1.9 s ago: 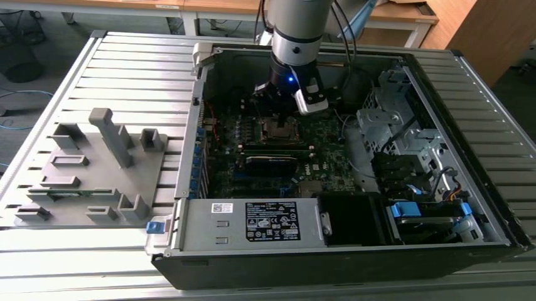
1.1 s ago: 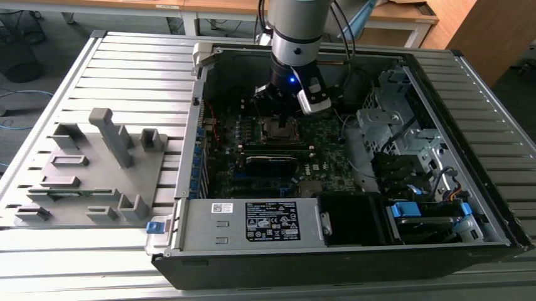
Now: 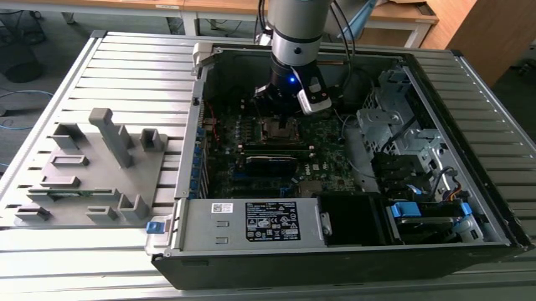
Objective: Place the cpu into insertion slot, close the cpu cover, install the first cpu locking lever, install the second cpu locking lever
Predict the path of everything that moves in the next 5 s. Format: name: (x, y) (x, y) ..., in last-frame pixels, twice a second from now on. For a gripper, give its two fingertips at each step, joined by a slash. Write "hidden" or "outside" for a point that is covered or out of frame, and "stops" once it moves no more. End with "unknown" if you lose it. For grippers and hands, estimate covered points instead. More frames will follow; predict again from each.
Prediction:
gripper: (284, 126)/(284, 126) (284, 126)/(284, 126) (284, 126)/(284, 126) (282, 126)/(282, 126) (281, 127)/(281, 127) (279, 127)/(278, 127) (276, 127)/(276, 127) (273, 128)/(273, 128) stops

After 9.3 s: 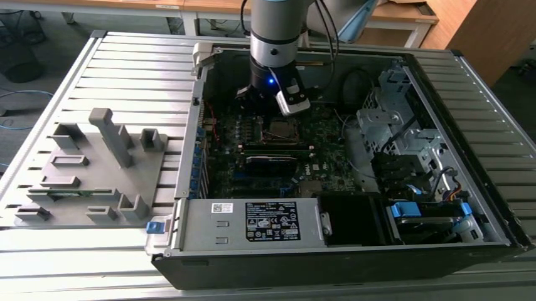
gripper: (269, 127)/(269, 127) (270, 127)/(269, 127) (275, 127)/(274, 127) (281, 127)/(281, 127) stops

